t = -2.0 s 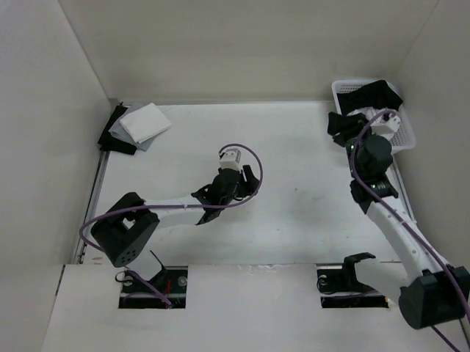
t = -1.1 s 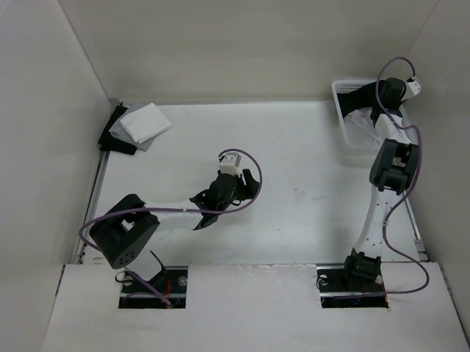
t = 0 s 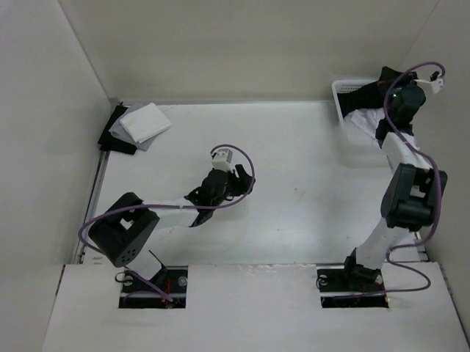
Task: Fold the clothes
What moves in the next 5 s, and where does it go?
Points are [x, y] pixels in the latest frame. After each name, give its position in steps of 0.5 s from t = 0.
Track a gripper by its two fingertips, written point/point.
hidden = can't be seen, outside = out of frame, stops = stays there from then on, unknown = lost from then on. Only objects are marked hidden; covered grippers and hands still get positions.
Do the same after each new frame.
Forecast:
black tank top: [368, 98] [368, 98] [368, 98] [368, 98] [368, 98] [368, 98] [368, 98] [368, 98] [361, 100] [341, 106] [284, 166]
robot's left gripper: [241, 179]/[254, 179] [240, 176]/[254, 177] [238, 182]/[251, 181] [236, 186]/[248, 184] [237, 184]/[249, 182] [238, 182]/[249, 180] [234, 180]/[246, 177] [235, 180]/[246, 177] [235, 179]/[246, 177] [233, 172]/[244, 171] [207, 161]/[219, 157]
robot's right gripper: [384, 65]/[384, 65] [385, 79]/[386, 80] [388, 88]/[392, 98] [390, 82]/[394, 94] [381, 94]/[381, 94] [392, 92]/[394, 102] [398, 92]/[401, 103] [394, 104]/[395, 105] [383, 104]/[383, 104] [354, 70]/[354, 70] [332, 89]/[332, 89]

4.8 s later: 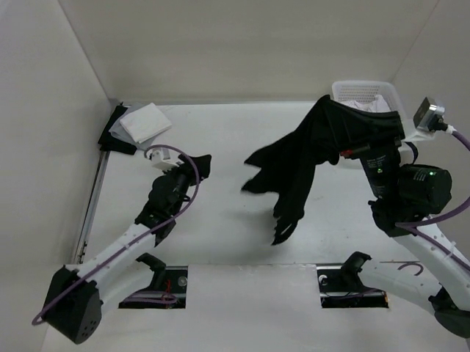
black tank top: [295, 163] [265, 173] [248, 178] [248, 178] [247, 178] [245, 176] [243, 174] [240, 172] stops
robot's left gripper: [197, 159]/[208, 155] [180, 167]/[190, 161] [212, 187]/[224, 184] [253, 162]/[262, 163] [252, 162]/[257, 163] [238, 160]/[240, 161] [199, 167]/[201, 166] [193, 166]/[195, 165] [194, 166]/[196, 165] [192, 164]/[194, 163] [193, 160]/[194, 159]
robot's right gripper: [324, 99]/[324, 99] [253, 101]/[253, 101] [266, 129]/[268, 131] [279, 151]/[280, 152] [288, 146]/[289, 148] [280, 144]/[284, 149] [265, 125]/[272, 130] [262, 134]/[265, 136] [257, 133]/[261, 136] [263, 135]/[263, 135] [267, 125]/[268, 126]

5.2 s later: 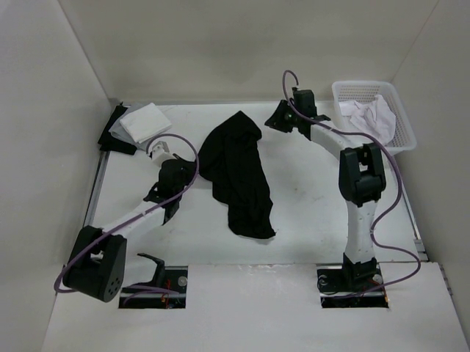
black tank top: [239, 172] [240, 171] [239, 171] [239, 171] [240, 172] [250, 189] [253, 188] [234, 192] [233, 192] [233, 192] [243, 185]
robot's left gripper: [192, 163]/[194, 162] [192, 149]/[194, 148] [194, 163]/[202, 158] [224, 224]/[239, 221] [234, 214]/[236, 214] [220, 143]/[223, 144] [205, 110]/[209, 110] [195, 123]/[205, 121] [197, 188]/[202, 187] [188, 211]/[197, 208] [203, 225]/[213, 222]
robot's right gripper: [265, 124]/[269, 126] [258, 189]/[266, 190] [256, 230]/[268, 227] [263, 232]/[265, 231] [265, 219]/[265, 219] [292, 149]/[292, 149] [291, 94]/[291, 94] [269, 107]/[276, 109] [264, 206]/[269, 206] [265, 186]/[265, 186] [281, 151]/[286, 153]

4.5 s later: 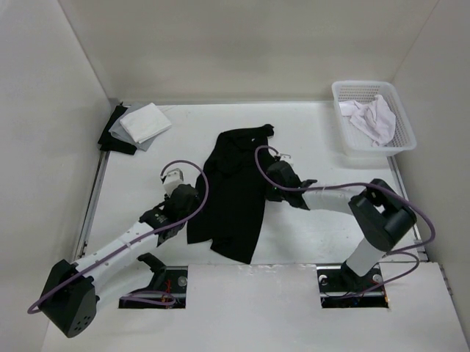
black tank top: [232, 192] [242, 185] [252, 178] [258, 174] [258, 174] [254, 177] [245, 182] [243, 183] [243, 183] [237, 171] [239, 147]
robot's left gripper: [190, 206]/[198, 203] [195, 221]/[205, 218] [237, 237]/[247, 234] [253, 231]/[259, 226] [242, 229]/[244, 228] [190, 205]/[192, 204] [179, 212]/[180, 210] [182, 211]/[183, 209] [182, 211]/[184, 209] [159, 149]/[160, 148] [58, 91]/[59, 90]
robot's right gripper: [265, 193]/[265, 193] [282, 148]/[286, 150] [285, 161]/[289, 163] [277, 167]/[281, 169] [278, 171]/[285, 173] [284, 204]/[291, 205] [287, 225]/[293, 226] [283, 231]/[286, 232] [283, 234]/[283, 234] [306, 163]/[306, 163] [400, 57]/[400, 57]

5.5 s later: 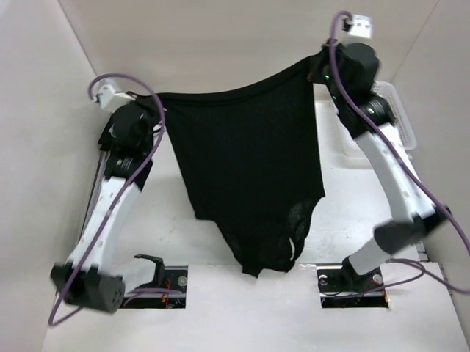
black tank top: [251, 161] [229, 69] [227, 118] [230, 177] [230, 172] [230, 148] stops
robot's left gripper: [154, 96]/[155, 94] [138, 54]/[140, 52] [157, 144]/[159, 143] [165, 203]/[166, 202] [165, 166]/[167, 164] [167, 125]/[173, 118] [169, 181]/[176, 172] [174, 183]/[178, 175] [173, 178]/[176, 171] [176, 175]/[177, 172] [176, 175]/[176, 173]
robot's right gripper: [311, 56]/[311, 56] [315, 21]/[315, 21] [305, 138]/[305, 138] [291, 217]/[291, 217] [288, 157]/[288, 157] [275, 111]/[282, 115] [271, 158]/[271, 158] [275, 174]/[277, 175] [278, 175]/[283, 177] [281, 176]/[287, 179] [281, 176]/[281, 176]

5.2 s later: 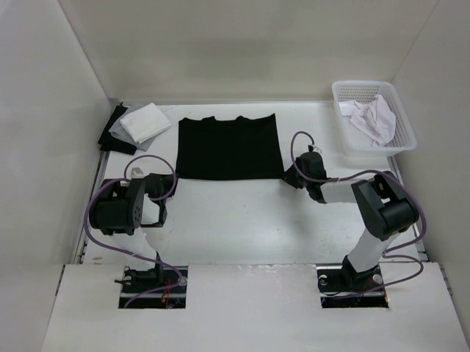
black tank top: [230, 149] [231, 165] [232, 194] [235, 187] [236, 178] [237, 178] [238, 180] [238, 180] [238, 180] [240, 180] [225, 182]
robot's left gripper: [176, 175]/[176, 174] [169, 166]/[170, 165] [145, 148]/[145, 147] [175, 156]/[176, 154] [173, 145]/[175, 143] [174, 182]/[175, 180] [170, 190]/[173, 186] [228, 180]/[232, 178] [234, 199]/[238, 197] [228, 183]/[231, 181] [196, 178]/[199, 175]
robot's right gripper: [281, 176]/[281, 176] [287, 166]/[287, 166] [315, 153]/[315, 153] [288, 148]/[288, 148] [294, 140]/[294, 140] [298, 181]/[298, 181] [295, 188]/[300, 192] [289, 180]/[294, 185] [288, 182]/[288, 182] [292, 170]/[292, 170] [229, 159]/[229, 159]

